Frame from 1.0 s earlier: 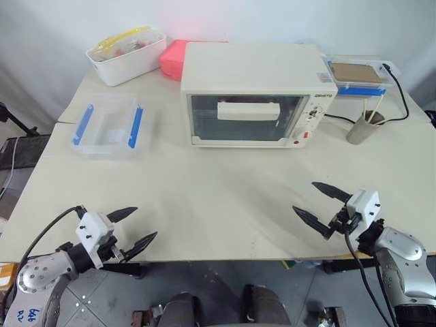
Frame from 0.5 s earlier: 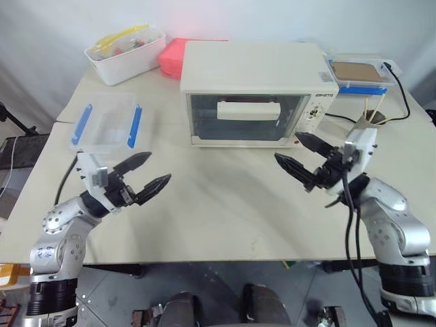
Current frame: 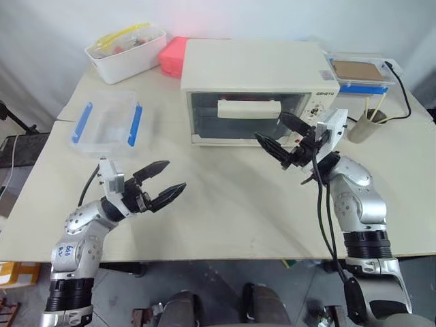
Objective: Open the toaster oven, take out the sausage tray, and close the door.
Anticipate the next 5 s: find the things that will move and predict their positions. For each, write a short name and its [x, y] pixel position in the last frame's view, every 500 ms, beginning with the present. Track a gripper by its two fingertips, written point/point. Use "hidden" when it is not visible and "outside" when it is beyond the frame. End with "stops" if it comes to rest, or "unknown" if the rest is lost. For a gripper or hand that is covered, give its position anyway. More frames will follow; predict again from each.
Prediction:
glass oven door with white handle: [245, 117] [247, 142] [248, 146] [240, 168] [242, 168] [236, 169] [234, 169] [234, 169] [225, 164] [231, 164] [233, 164]
metal baking tray: hidden [241, 97] [243, 97] [240, 97] [244, 97] [237, 97] [232, 96] [232, 96] [225, 102] [228, 131] [228, 146]
red sausage: hidden [228, 94] [229, 93] [227, 95] [231, 93] [223, 94] [218, 93] [218, 93] [216, 99] [226, 133] [226, 150]
red sausage: hidden [255, 102] [257, 102] [254, 102] [259, 102] [250, 101] [245, 100] [245, 100] [241, 109] [247, 144] [248, 160]
left gripper: [170, 161]/[187, 183] [155, 132]/[166, 140] [197, 122]/[201, 126] [213, 161]/[215, 163] [192, 155]/[202, 169] [178, 152]/[197, 170] [181, 151]/[200, 168] [189, 119]/[208, 139] [187, 97]/[203, 111] [187, 108]/[202, 120] [187, 129]/[194, 136]
right gripper: [279, 114]/[254, 134] [274, 154]/[256, 185] [275, 159]/[257, 192] [347, 198]/[320, 221] [277, 127]/[251, 157] [244, 99]/[243, 109] [240, 102]/[239, 109] [238, 106]/[238, 109] [235, 114]/[235, 117] [239, 151]/[240, 154] [240, 166]/[240, 170]

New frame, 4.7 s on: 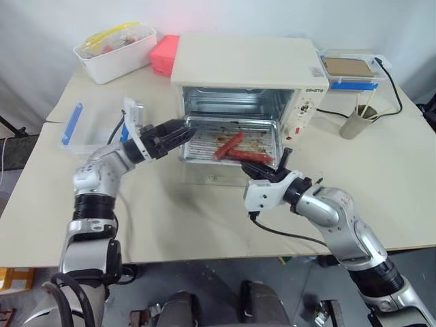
glass oven door with white handle: [232, 164] [234, 164] [234, 164] [233, 165] [232, 165] [233, 164] [239, 146] [247, 114] [255, 115] stops
metal baking tray: [230, 142] [227, 149] [224, 157] [209, 155] [179, 163] [134, 177] [116, 174] [137, 177] [207, 192] [251, 198] [254, 200]
red sausage: [228, 146] [225, 153] [221, 161] [212, 160] [180, 162] [125, 165] [101, 165] [121, 168] [200, 181] [265, 197] [286, 206]
red sausage: [249, 157] [247, 162] [245, 168] [234, 165] [205, 168] [153, 169] [134, 165] [157, 177] [222, 203] [271, 217] [283, 221]
left gripper: [186, 121]/[197, 129] [187, 135]/[192, 140] [191, 144]/[192, 146] [180, 152]/[181, 154] [153, 169]/[154, 172] [113, 189]/[114, 191] [102, 191]/[104, 193] [121, 192]/[122, 194] [183, 195]/[183, 197] [227, 193]/[227, 195] [231, 192]/[231, 194]
right gripper: [241, 163]/[241, 166] [239, 168]/[240, 172] [236, 175]/[237, 178] [244, 178]/[244, 188] [273, 182]/[271, 192] [294, 185]/[293, 187] [285, 161]/[283, 164] [306, 134]/[302, 142] [315, 198]/[304, 227] [330, 216]/[315, 251] [333, 212]/[315, 247]

